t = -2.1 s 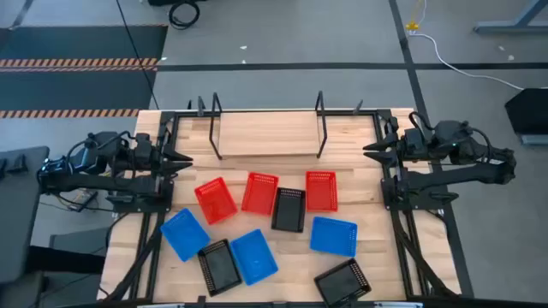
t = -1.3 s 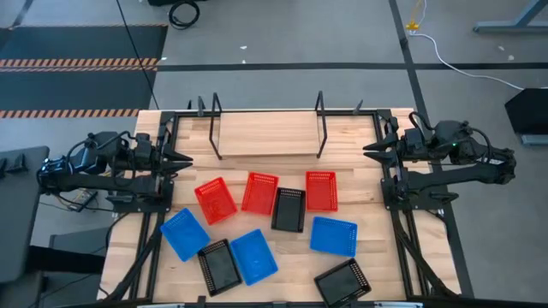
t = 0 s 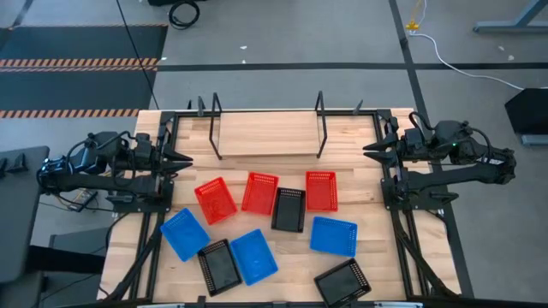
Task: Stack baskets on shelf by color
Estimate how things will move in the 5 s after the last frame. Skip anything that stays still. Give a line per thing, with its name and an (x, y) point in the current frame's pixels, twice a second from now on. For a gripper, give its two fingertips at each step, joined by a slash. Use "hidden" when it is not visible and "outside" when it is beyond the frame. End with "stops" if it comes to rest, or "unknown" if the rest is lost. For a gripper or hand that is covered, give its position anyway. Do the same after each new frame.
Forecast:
robot's left gripper: (194, 160)/(194, 164) (194, 160)/(194, 164) (194, 160)/(194, 164) (194, 159)/(193, 163) (188, 152)/(187, 156) (225, 166)/(225, 176) (225, 202)/(223, 215) (205, 215)/(207, 227) (209, 216)/(212, 229) (216, 212)/(219, 225) (218, 214)/(221, 227)
robot's right gripper: (363, 154)/(362, 149) (363, 154)/(362, 149) (363, 154)/(362, 149) (363, 154)/(362, 149) (363, 154)/(362, 149) (363, 154)/(362, 149) (363, 154)/(362, 149) (363, 151)/(362, 147) (363, 151)/(362, 147) (363, 150)/(363, 146) (373, 139)/(372, 135)

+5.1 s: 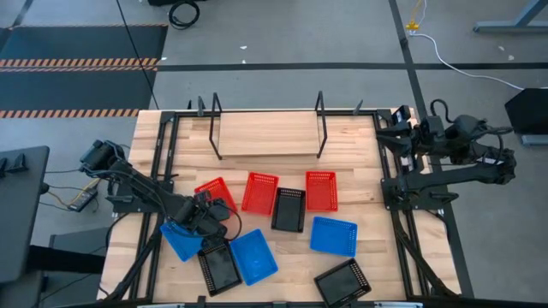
red plastic basket: (216, 200) (216, 200) (215, 200) (215, 199) (214, 199) (220, 198) (232, 172) (238, 142) (236, 128) stops
robot's left gripper: (218, 214)/(221, 227) (219, 213)/(222, 226) (219, 208)/(223, 221) (221, 213)/(225, 225) (221, 211)/(225, 222) (225, 218)/(225, 218) (236, 196)/(236, 196) (242, 161)/(242, 161) (235, 146)/(235, 147) (234, 143)/(234, 149) (251, 138)/(252, 148)
robot's right gripper: (376, 136)/(375, 132) (361, 137)/(361, 133) (314, 162)/(314, 159) (301, 166)/(302, 162) (304, 165)/(304, 161) (304, 165)/(304, 161) (304, 165)/(304, 161) (304, 165)/(304, 161) (304, 168)/(304, 164) (304, 163)/(304, 159) (307, 162)/(307, 158)

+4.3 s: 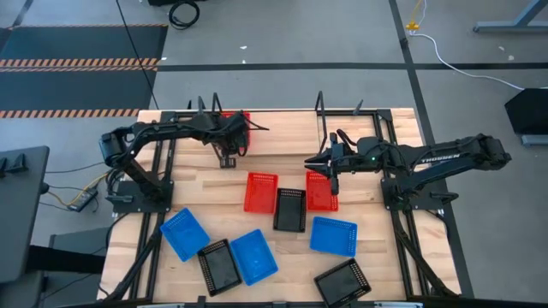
blue plastic basket: (253, 257) (253, 257) (253, 257) (253, 257) (253, 257) (254, 257) (255, 256) (256, 256) (254, 251) (255, 248) (264, 230)
robot's left gripper: (235, 147)/(235, 150) (239, 134)/(240, 143) (258, 180)/(257, 190) (249, 225)/(250, 236) (241, 229)/(243, 239) (239, 226)/(241, 236) (263, 256)/(265, 267) (264, 281)/(265, 292) (262, 271)/(264, 282) (256, 270)/(257, 276) (259, 259)/(259, 260)
robot's right gripper: (304, 165)/(304, 161) (305, 163)/(305, 159) (312, 165)/(312, 161) (313, 167)/(313, 163) (313, 176)/(313, 172) (313, 185)/(313, 181) (313, 184)/(313, 180) (314, 186)/(313, 182) (314, 186)/(313, 183) (314, 186)/(314, 182) (312, 179)/(313, 176)

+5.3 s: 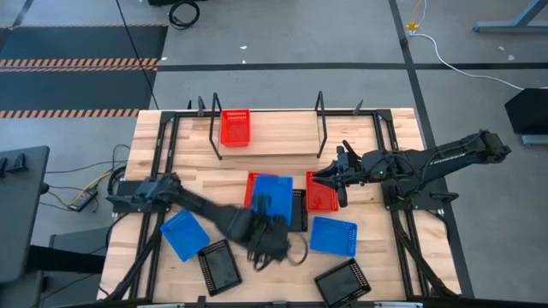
blue plastic basket: (271, 201) (277, 151) (273, 141) (269, 131) stops
robot's left gripper: (268, 221)/(268, 221) (273, 171)/(273, 172) (270, 144)/(270, 145) (266, 147)/(266, 147) (264, 143)/(265, 148) (281, 136)/(282, 143) (280, 153)/(281, 160) (257, 162)/(258, 168) (245, 158)/(246, 165) (237, 158)/(238, 165) (227, 154)/(229, 161)
robot's right gripper: (312, 179)/(312, 175) (316, 183)/(316, 180) (318, 185)/(318, 181) (317, 180)/(317, 176) (317, 179)/(317, 175) (316, 179)/(317, 175) (305, 183)/(305, 179) (285, 184)/(285, 180) (279, 195)/(279, 191) (292, 231)/(292, 225) (292, 241)/(292, 230)

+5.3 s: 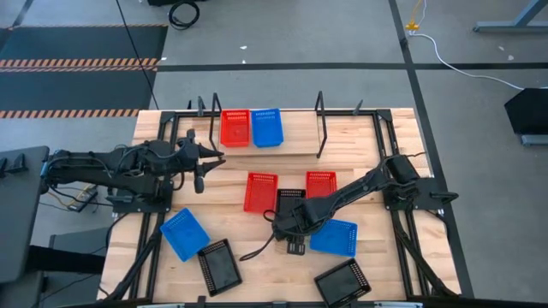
black plastic basket: (291, 210) (291, 206) (288, 192) (286, 174) (291, 138) (296, 125) (301, 125) stops
robot's right gripper: (291, 236)/(292, 225) (290, 231)/(290, 227) (290, 230)/(290, 230) (285, 197)/(285, 197) (290, 159)/(290, 158) (296, 136)/(296, 136) (303, 144)/(303, 144) (303, 147)/(303, 147) (301, 147)/(301, 147) (300, 146)/(301, 140) (295, 160)/(296, 153)

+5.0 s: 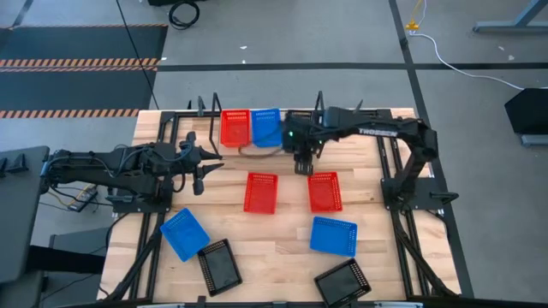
red plastic basket: (325, 192) (325, 192) (325, 192) (324, 190) (324, 189) (324, 188) (291, 180) (271, 177) (256, 175) (255, 178) (241, 181)
robot's right gripper: (295, 160)/(296, 153) (309, 202)/(309, 194) (315, 217)/(316, 209) (329, 213)/(330, 205) (326, 212)/(326, 206) (325, 209)/(326, 208) (297, 203)/(297, 202) (271, 176)/(271, 175) (262, 191)/(262, 190) (262, 198)/(262, 198) (243, 199)/(243, 198)

